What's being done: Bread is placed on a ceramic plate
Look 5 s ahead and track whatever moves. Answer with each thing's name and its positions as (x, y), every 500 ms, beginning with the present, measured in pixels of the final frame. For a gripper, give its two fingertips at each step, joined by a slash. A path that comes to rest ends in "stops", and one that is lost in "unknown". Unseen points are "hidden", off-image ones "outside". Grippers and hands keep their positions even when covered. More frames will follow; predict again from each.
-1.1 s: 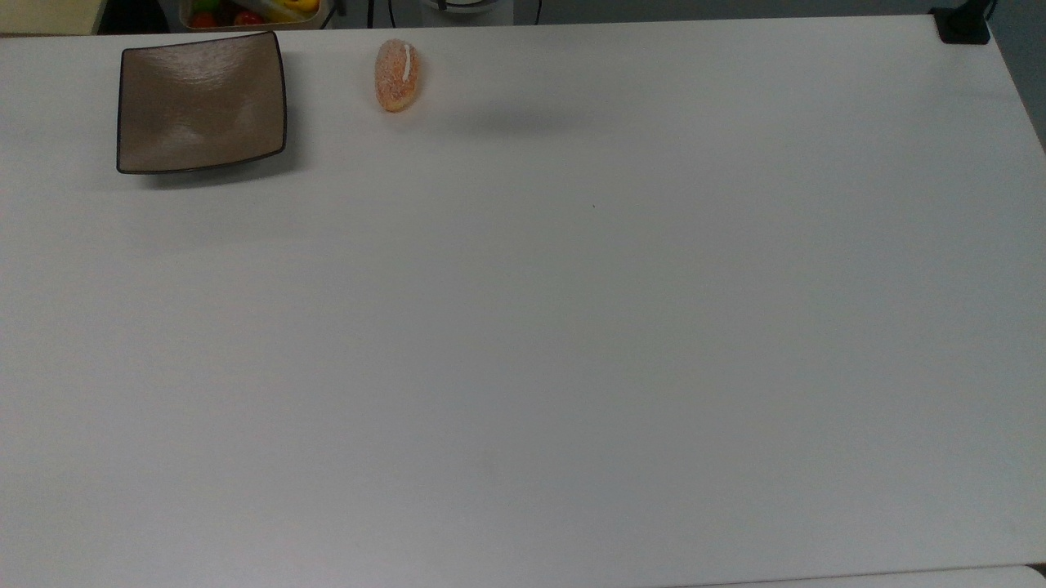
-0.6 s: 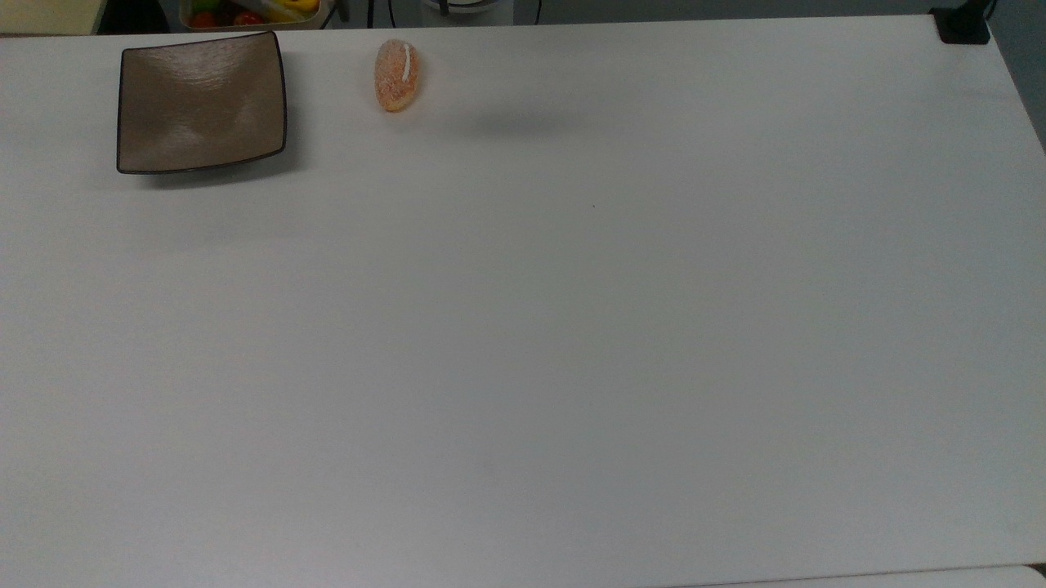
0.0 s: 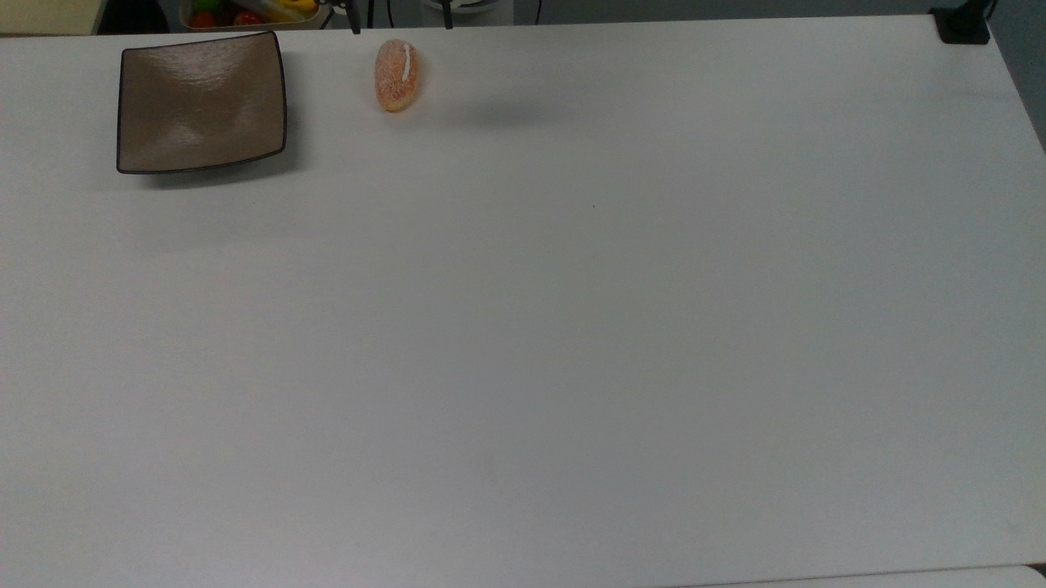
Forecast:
bread roll: (397, 75) (397, 75) (397, 75) (397, 75) (397, 76) (394, 78) (363, 77) (287, 58) (223, 51) (219, 106) (219, 106)
gripper: (354, 20)/(439, 16) (371, 27)/(442, 25) (379, 43)/(443, 44) (371, 69)/(433, 71) (374, 77)/(425, 79) (389, 81)/(409, 82) (369, 86)/(389, 87) (279, 53)/(302, 55) (212, 48)/(236, 49) (183, 75)/(244, 78) (177, 72)/(242, 78)

